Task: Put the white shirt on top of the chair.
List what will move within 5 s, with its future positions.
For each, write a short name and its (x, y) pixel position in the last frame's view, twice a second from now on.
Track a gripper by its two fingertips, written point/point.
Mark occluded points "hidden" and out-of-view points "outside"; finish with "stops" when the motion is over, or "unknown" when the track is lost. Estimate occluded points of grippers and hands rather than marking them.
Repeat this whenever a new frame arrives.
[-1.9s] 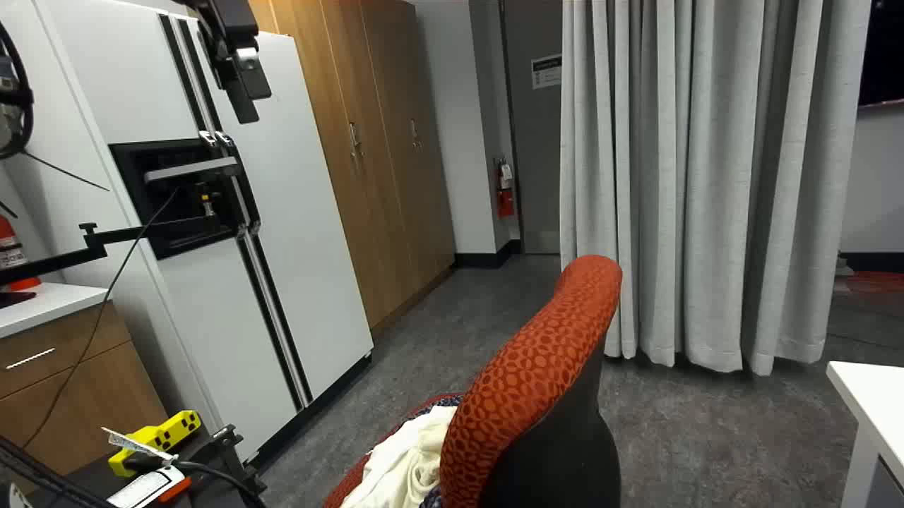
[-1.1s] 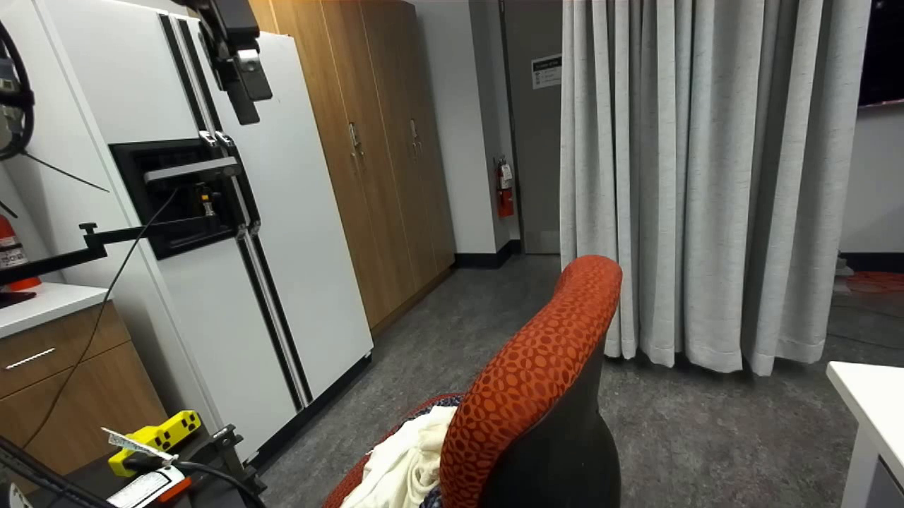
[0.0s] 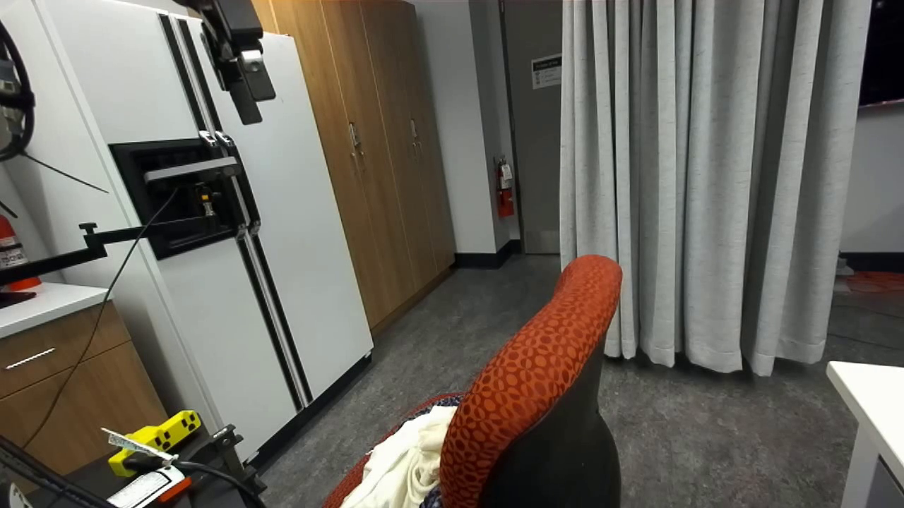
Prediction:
gripper: (265, 98)/(255, 121) (265, 99)/(255, 122) (265, 101)/(252, 124) (302, 128)/(285, 143) (319, 143)/(303, 155) (342, 177)/(326, 185) (349, 236)/(331, 237) (355, 241)/(337, 241) (409, 284)/(387, 276) (446, 352)/(420, 339) (467, 396)/(440, 380)

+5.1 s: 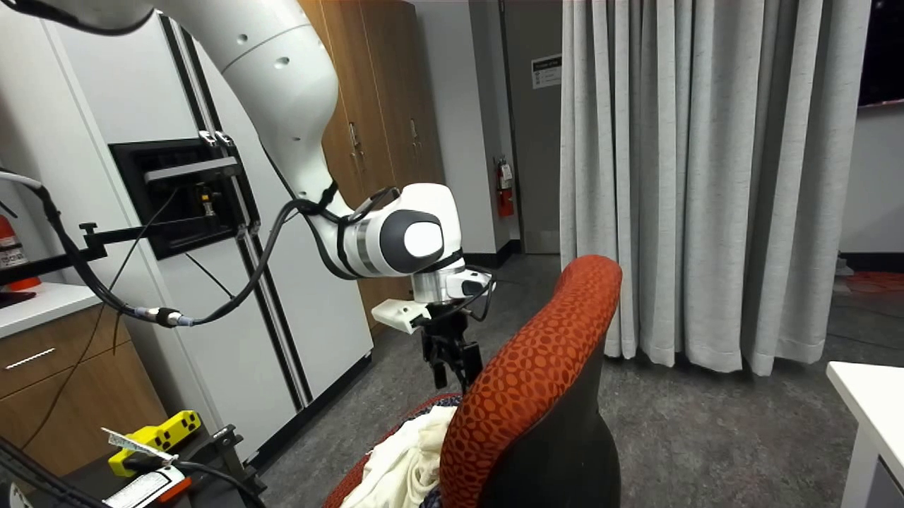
white shirt: (421, 460) (421, 460) (421, 461) (425, 455) (438, 416) (459, 365) (472, 340) (473, 340) (465, 312) (475, 250) (554, 169)
gripper: (470, 404)/(443, 388) (472, 437)/(444, 419) (464, 456)/(449, 444) (462, 429)/(458, 427) (467, 360)/(463, 358) (475, 278)/(471, 277) (490, 252)/(486, 251) (492, 253)/(488, 252) (473, 223)/(468, 223) (464, 112)/(459, 116) (557, 27)/(550, 33)

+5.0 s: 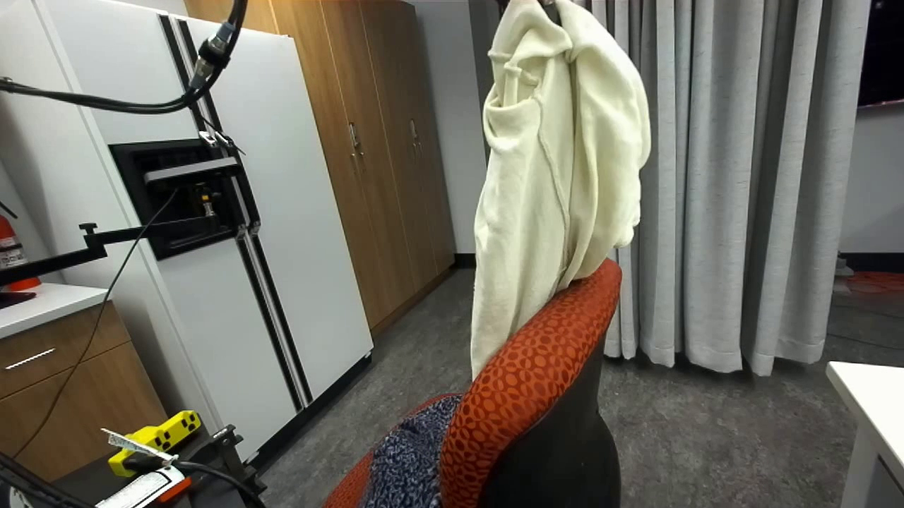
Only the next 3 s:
white shirt: (554, 169) (587, 229) (600, 341) stops
gripper: (557, 27)/(550, 33) (599, 19)/(581, 33) outside/(572, 10) outside/(568, 3) outside/(558, 9) stops

